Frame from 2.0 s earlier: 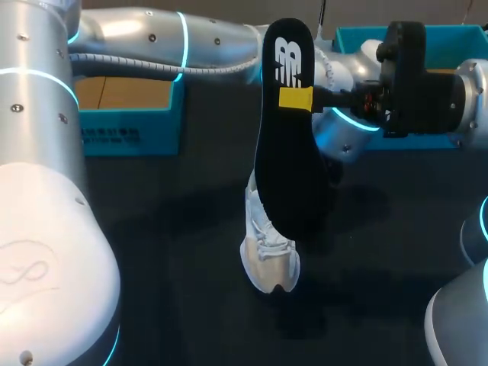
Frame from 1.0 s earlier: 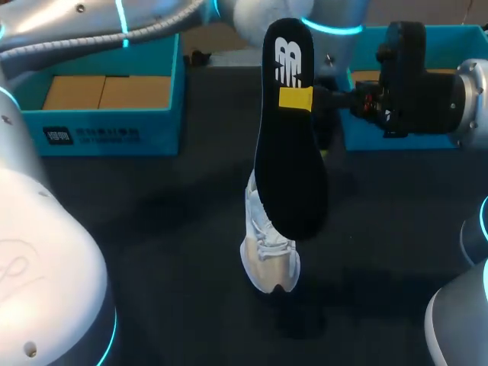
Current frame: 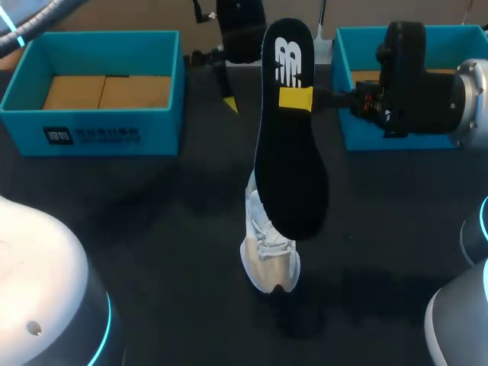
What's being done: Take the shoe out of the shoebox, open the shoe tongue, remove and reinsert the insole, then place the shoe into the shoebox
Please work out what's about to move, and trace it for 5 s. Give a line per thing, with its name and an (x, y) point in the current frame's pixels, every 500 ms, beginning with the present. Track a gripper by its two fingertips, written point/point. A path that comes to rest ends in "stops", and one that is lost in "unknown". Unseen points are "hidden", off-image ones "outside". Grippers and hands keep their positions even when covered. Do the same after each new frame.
black and blue insole: (291, 136) (302, 123) (313, 110) (327, 103) (329, 95) (330, 90) (330, 89) (313, 79) (292, 80) (287, 83) (286, 80)
robot's left gripper: (284, 99)/(239, 109) (286, 92)/(243, 109) (285, 79)/(248, 106) (277, 63)/(249, 98) (272, 48)/(256, 89) (274, 51)/(267, 92) (267, 56)/(263, 98) (271, 55)/(270, 98) (287, 56)/(286, 97) (290, 73)/(289, 89) (288, 82)/(287, 84)
robot's right gripper: (279, 98)/(279, 98) (279, 98)/(279, 98) (310, 62)/(310, 62) (327, 55)/(327, 55) (324, 45)/(324, 46) (330, 48)/(330, 49) (330, 50)/(330, 52) (307, 43)/(307, 45) (283, 46)/(283, 47) (282, 50)/(282, 52) (283, 48)/(284, 54)

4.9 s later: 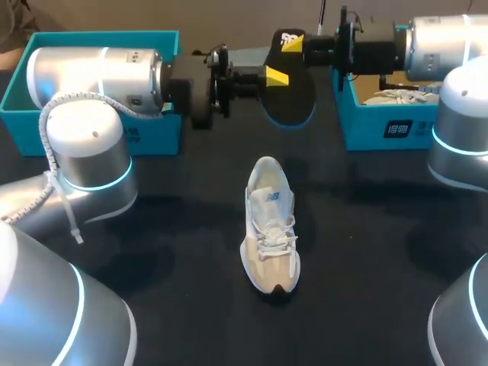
black and blue insole: (287, 81) (281, 79) (275, 80) (275, 80) (275, 80) (275, 79) (275, 77) (272, 71) (273, 70) (274, 85) (274, 95)
robot's left gripper: (288, 83)/(288, 85) (281, 79)/(281, 82) (275, 80)/(275, 83) (275, 80)/(275, 83) (275, 80)/(275, 83) (280, 85)/(280, 88) (274, 81)/(274, 85) (271, 65)/(271, 68) (272, 63)/(271, 65) (274, 76)/(274, 76) (274, 75)/(274, 73)
robot's right gripper: (283, 51)/(283, 52) (293, 44)/(295, 72) (311, 43)/(315, 81) (321, 62)/(323, 100) (368, 57)/(366, 96) stops

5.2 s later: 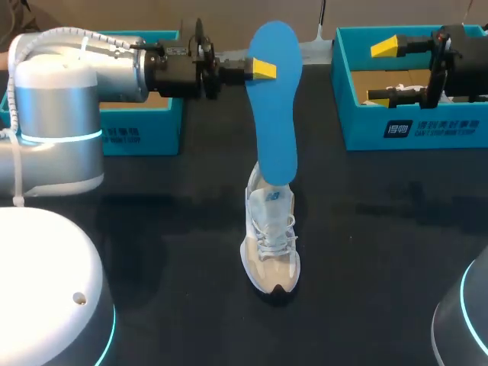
black and blue insole: (274, 98) (274, 110) (278, 113) stops
robot's left gripper: (275, 75)/(275, 73) (275, 87)/(275, 85) stops
robot's right gripper: (371, 56)/(367, 95) (371, 56)/(367, 95) (355, 50)/(363, 85) (341, 43)/(363, 76) (322, 34)/(360, 59) (305, 37)/(353, 51) (295, 53)/(349, 55) (284, 62)/(339, 59) (270, 62)/(324, 60) (257, 64)/(310, 63) (274, 55)/(326, 64)

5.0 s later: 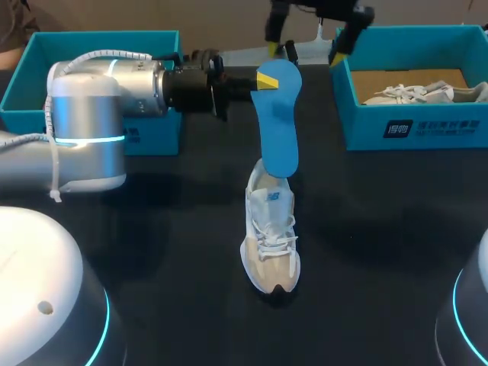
black and blue insole: (277, 114) (277, 114) (277, 114) (277, 114) (277, 114) (276, 112) (274, 100) (274, 82) (274, 65) stops
robot's left gripper: (277, 87)/(277, 85) (277, 87)/(277, 85) (277, 87)/(277, 85) (277, 87)/(277, 85) (277, 87)/(277, 85) (277, 87)/(277, 85) (272, 75)/(272, 74) (273, 67)/(273, 66) (273, 60)/(273, 62) (272, 63)/(272, 65) (273, 66)/(273, 68)
robot's right gripper: (274, 55)/(326, 64) (307, 57)/(354, 72) (330, 55)/(367, 78) (349, 64)/(371, 93) (361, 73)/(367, 105) (363, 81)/(363, 114) stops

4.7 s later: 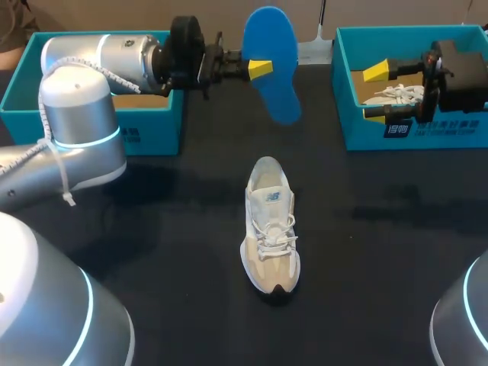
black and blue insole: (272, 63) (271, 65) (270, 69) (268, 73) (270, 76) (278, 79) (286, 82) (290, 82) (294, 82) (294, 85) (305, 81)
robot's left gripper: (272, 63)/(272, 65) (270, 67)/(270, 70) (266, 75)/(266, 78) (265, 78)/(265, 81) (269, 86)/(269, 88) (274, 90)/(274, 91) (286, 89)/(286, 91) (293, 87)/(293, 89) (295, 88)/(295, 90) (292, 75)/(290, 94) (269, 67)/(265, 101)
robot's right gripper: (363, 81)/(363, 113) (363, 80)/(363, 113) (363, 81)/(363, 113) (362, 81)/(362, 114) (342, 89)/(342, 120) (311, 88)/(313, 117) (298, 94)/(299, 107) (293, 96)/(294, 105) (292, 101)/(292, 102) (292, 102)/(292, 104) (302, 101)/(302, 102)

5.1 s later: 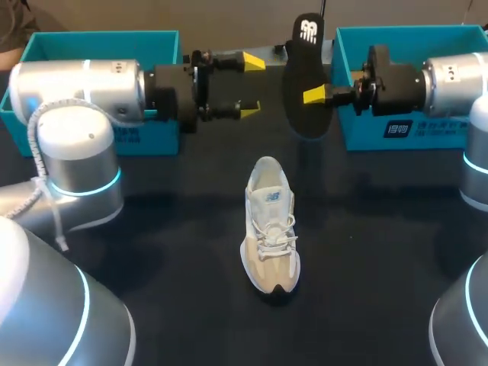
black and blue insole: (307, 80) (301, 74) (295, 67) (290, 65) (286, 65) (283, 68) (278, 77) (276, 85) (276, 91) (272, 115) (273, 118)
robot's left gripper: (263, 68)/(258, 105) (234, 81)/(231, 127) (221, 107)/(214, 150) (216, 119)/(207, 159) (218, 119)/(209, 158) (218, 119)/(209, 159) (222, 144)/(212, 182) (236, 156)/(225, 193) (240, 167)/(228, 203) (247, 169)/(236, 204) (252, 171)/(241, 205)
robot's right gripper: (304, 100)/(304, 101) (303, 100)/(303, 100) (296, 104)/(296, 103) (285, 101)/(285, 101) (283, 102)/(283, 101) (283, 101)/(283, 101) (278, 116)/(277, 115) (275, 124)/(275, 123) (274, 129)/(273, 129) (268, 150)/(268, 149) (267, 153)/(267, 152)

